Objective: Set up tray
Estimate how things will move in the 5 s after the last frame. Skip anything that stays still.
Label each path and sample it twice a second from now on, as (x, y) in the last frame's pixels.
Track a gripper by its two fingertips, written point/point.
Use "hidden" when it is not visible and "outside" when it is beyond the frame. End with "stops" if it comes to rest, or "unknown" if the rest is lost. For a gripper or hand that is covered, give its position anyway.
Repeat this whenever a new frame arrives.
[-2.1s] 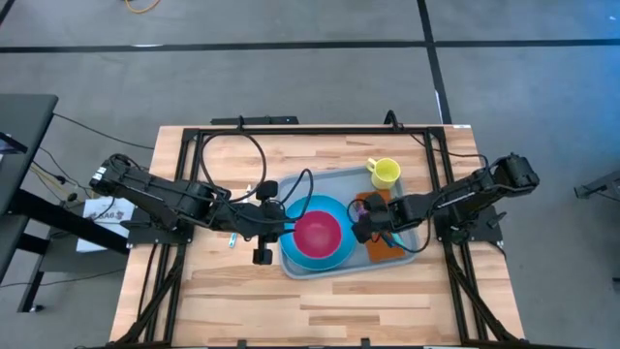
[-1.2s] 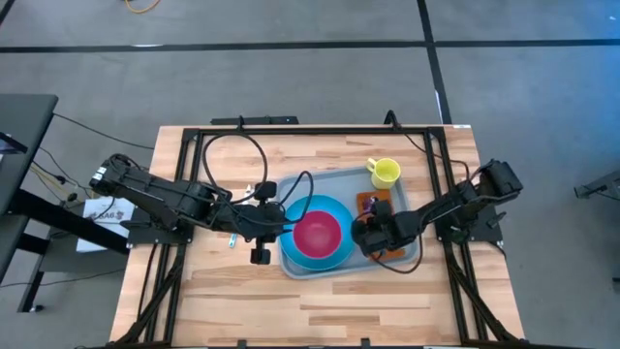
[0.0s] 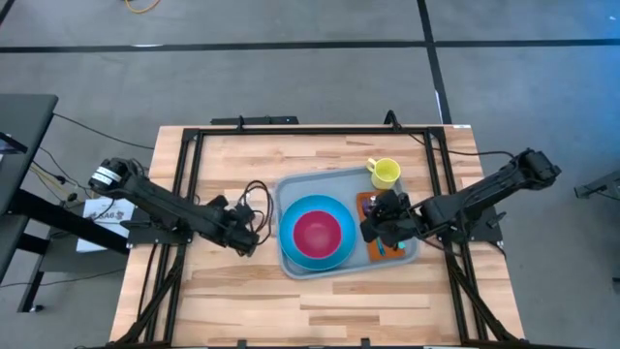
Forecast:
table knife with patterned handle: (240, 216) (239, 214) (236, 213) (238, 214) (243, 215) (244, 216) (244, 216) (245, 212) (272, 206) (293, 237) (309, 259)
robot's left gripper: (239, 221)/(241, 225) (240, 215)/(243, 218) (252, 215)/(255, 218) (231, 209)/(234, 212) (232, 213)/(235, 216) (242, 214)/(245, 217) (241, 216)/(244, 218) (244, 217)/(245, 217) (265, 205)/(265, 205) (310, 235)/(310, 235) (314, 257)/(314, 258)
robot's right gripper: (364, 212)/(369, 208) (361, 207)/(366, 202) (361, 191)/(366, 186) (361, 192)/(366, 187) (361, 197)/(365, 192) (360, 195)/(365, 190) (360, 194)/(365, 189) (356, 193)/(361, 187) (345, 195)/(349, 189) (332, 220)/(331, 211) (355, 246)/(350, 236)

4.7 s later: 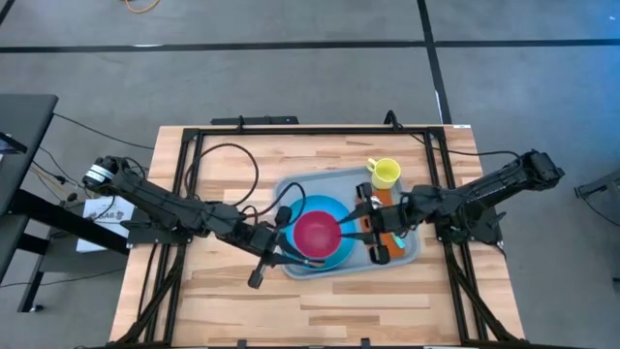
table knife with patterned handle: (295, 260) (318, 258) (319, 262) (320, 265) (321, 267) (317, 271) (314, 274) (314, 274) (319, 269) (319, 269) (314, 274)
robot's left gripper: (308, 259)/(308, 260) (321, 257)/(321, 257) (329, 257)/(329, 257) (324, 267)/(324, 268) (326, 264)/(326, 264) (321, 275)/(321, 275) (319, 273)/(319, 274) (316, 274)/(316, 274) (319, 268)/(319, 268) (319, 268)/(319, 268) (316, 274)/(316, 274)
robot's right gripper: (338, 236)/(335, 225) (350, 244)/(346, 233) (335, 255)/(329, 245) (355, 267)/(348, 258) (346, 263)/(339, 254) (338, 273)/(329, 265) (334, 270)/(329, 265) (339, 276)/(334, 272) (327, 277)/(322, 274) stops

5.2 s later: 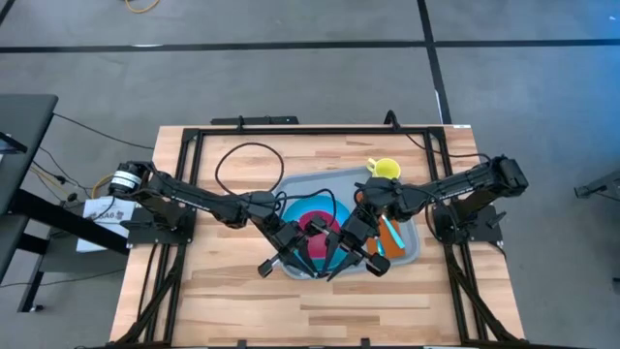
table knife with patterned handle: (314, 274) (315, 273) (320, 270) (353, 249) (373, 230) (381, 220) (385, 222) (386, 224) (381, 226) stops
robot's left gripper: (316, 275)/(315, 275) (317, 273)/(316, 274) (326, 264)/(321, 269) (326, 254)/(322, 263) (320, 239)/(318, 247) stops
robot's right gripper: (328, 281)/(323, 278) (323, 278)/(322, 277) (321, 277)/(321, 277) (339, 255)/(339, 255) (362, 213)/(362, 213) (368, 201)/(368, 201) (371, 199)/(371, 199) (377, 202)/(379, 200) (378, 207)/(381, 203) (375, 210)/(377, 207) (378, 212)/(382, 209)

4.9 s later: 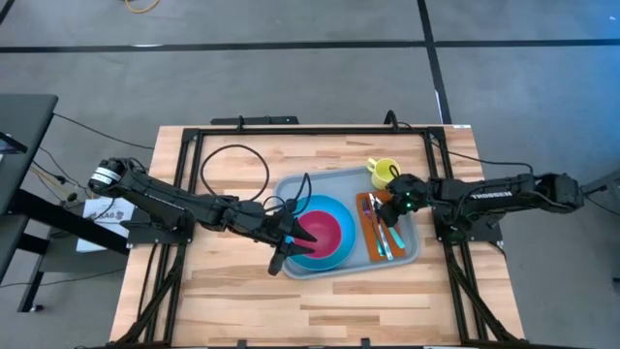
robot's left gripper: (317, 242)/(316, 250) (317, 242)/(315, 251) (317, 229)/(317, 237) (317, 229)/(317, 237) (317, 229)/(317, 238) (315, 226)/(315, 235) (314, 220)/(315, 229) (314, 220)/(315, 229) (313, 220)/(314, 230) (312, 217)/(314, 226) (312, 215)/(314, 223)
robot's right gripper: (377, 211)/(380, 208) (380, 206)/(383, 202) (387, 220)/(391, 216) (387, 221)/(391, 217) (387, 218)/(388, 217) (387, 221)/(389, 221) (388, 221)/(391, 220) (385, 223)/(390, 222) (402, 216)/(409, 214) (408, 233)/(408, 233) (407, 251)/(407, 251)

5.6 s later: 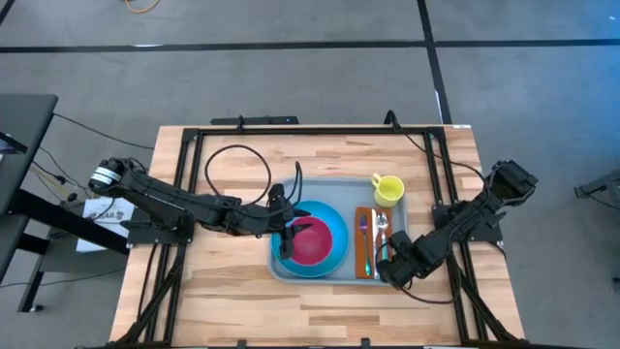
robot's left gripper: (312, 215)/(313, 223) (280, 192)/(281, 202) (209, 170)/(210, 178) (211, 223)/(205, 232) (207, 204)/(203, 213) (211, 203)/(208, 212) (215, 205)/(213, 214) (222, 211)/(219, 220) (231, 220)/(228, 229) (242, 210)/(241, 218) (242, 211)/(241, 219)
robot's right gripper: (400, 265)/(400, 265) (404, 234)/(404, 234) (415, 176)/(415, 176) (411, 184)/(411, 184) (395, 192)/(395, 192) (389, 203)/(389, 203) (396, 194)/(396, 194) (395, 194)/(395, 194) (395, 185)/(395, 185) stops

